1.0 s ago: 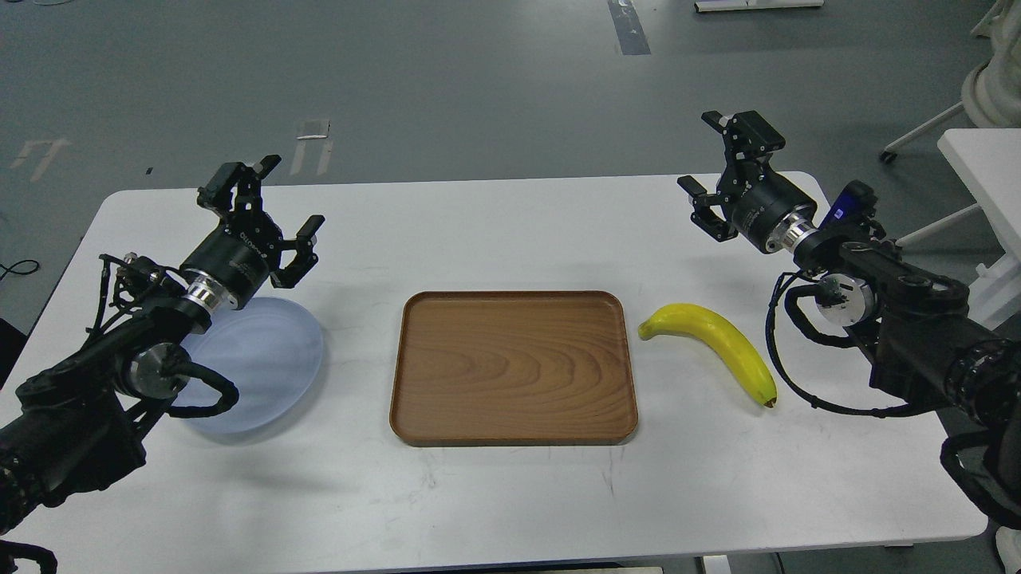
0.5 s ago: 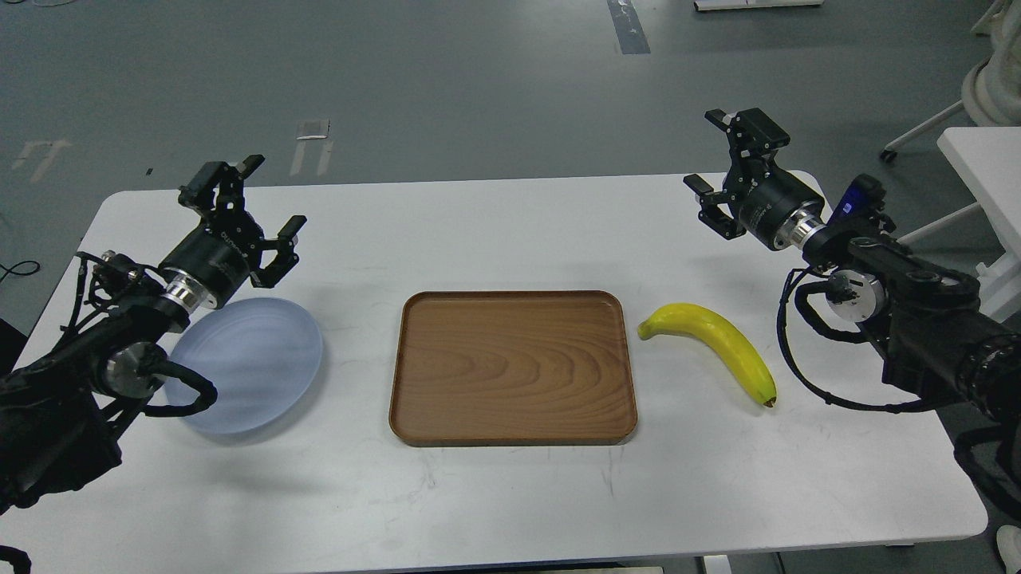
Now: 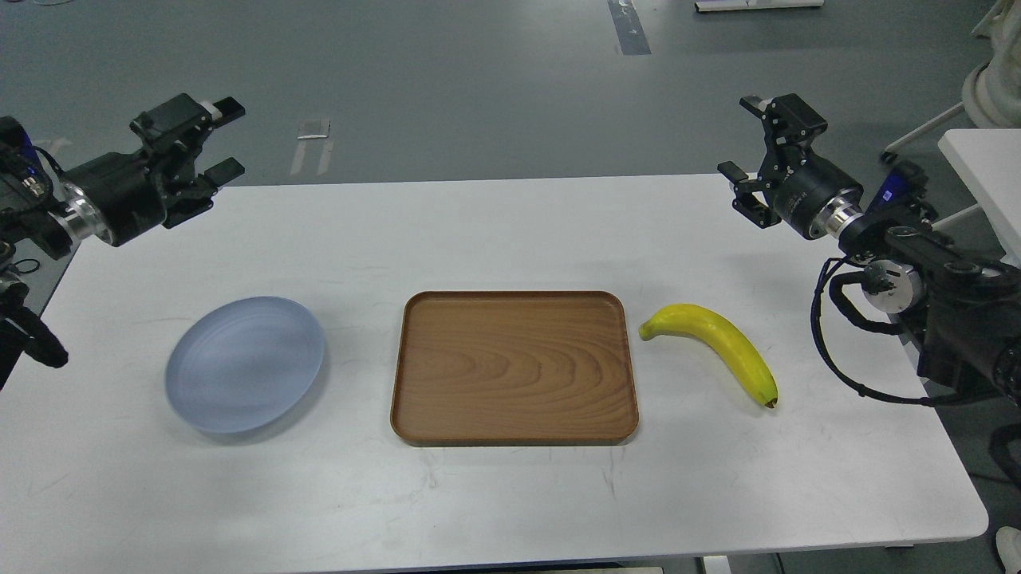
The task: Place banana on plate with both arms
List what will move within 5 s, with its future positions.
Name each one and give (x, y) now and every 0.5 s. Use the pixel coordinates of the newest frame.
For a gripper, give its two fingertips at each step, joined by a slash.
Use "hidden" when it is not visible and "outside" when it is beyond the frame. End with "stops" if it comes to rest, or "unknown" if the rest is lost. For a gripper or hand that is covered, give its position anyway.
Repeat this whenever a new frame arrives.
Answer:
light blue plate: (246, 365) (246, 365) (246, 365) (246, 365) (262, 337) (388, 313) (501, 331) (530, 357) stops
robot's left gripper: (254, 89)/(255, 145) (238, 293)/(187, 290) (209, 336)/(159, 336) (194, 347)/(194, 347) (197, 336)/(197, 336) (340, 243)/(340, 243) (475, 288)/(475, 288) (511, 311)/(477, 297) (512, 230)/(468, 239) (313, 88)/(343, 151) (276, 84)/(313, 146)
robot's right gripper: (765, 98)/(740, 160) (759, 108)/(735, 169) (749, 107)/(724, 168) (749, 109)/(725, 170) (749, 112)/(725, 173) (769, 101)/(744, 162) (808, 92)/(780, 155) (812, 93)/(785, 156) (824, 90)/(795, 153) (746, 138)/(765, 185) (706, 289)/(754, 269)

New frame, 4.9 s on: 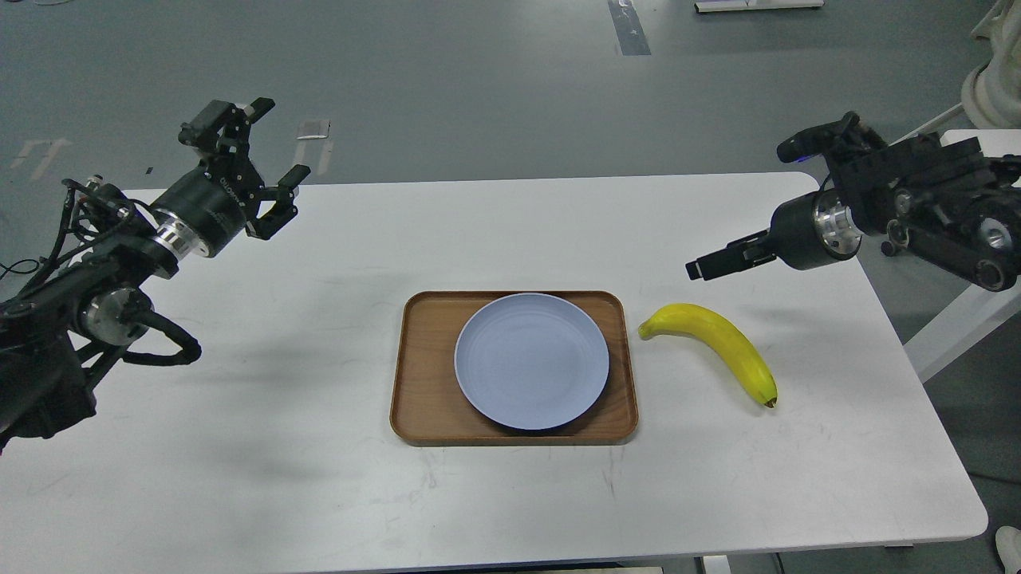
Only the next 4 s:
yellow banana: (718, 343) (718, 343) (718, 343) (723, 334) (696, 266) (572, 294) (544, 324) (540, 339) (538, 348)
robot's right gripper: (703, 264)/(752, 252) (726, 332)/(772, 304) (728, 361)/(766, 338) (733, 351)/(739, 347) (735, 279)/(742, 275) (572, 297)/(581, 292) (557, 337)/(573, 329) (549, 345)/(589, 325) (573, 197)/(618, 210)

